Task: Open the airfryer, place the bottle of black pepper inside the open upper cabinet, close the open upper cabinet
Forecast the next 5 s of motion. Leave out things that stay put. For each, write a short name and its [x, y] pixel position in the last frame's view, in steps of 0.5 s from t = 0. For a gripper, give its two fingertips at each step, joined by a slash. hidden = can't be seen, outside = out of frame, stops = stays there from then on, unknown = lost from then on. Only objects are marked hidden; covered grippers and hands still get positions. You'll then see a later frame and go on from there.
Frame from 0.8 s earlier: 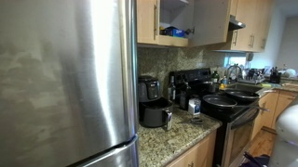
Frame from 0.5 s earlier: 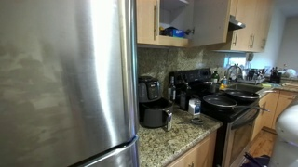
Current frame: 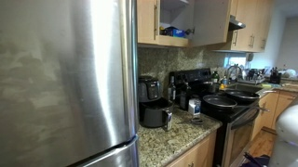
wooden cabinet door: [210, 20] [210, 20] [210, 20] [210, 20] [210, 20] [210, 20] [208, 20] [200, 20] [192, 20] [189, 21] [184, 21]
gripper: outside outside outside outside/[250, 2] [251, 0]/[248, 6] [227, 2]/[228, 7] [226, 2]/[226, 7] [210, 3]/[208, 9] [202, 5]/[201, 6] [196, 9]/[195, 11] [182, 13]/[183, 16]

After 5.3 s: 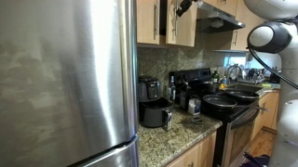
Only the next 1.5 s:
gripper: [177, 14]/[179, 16] [172, 10]/[174, 11] [178, 0]/outside [174, 15]/[177, 14]

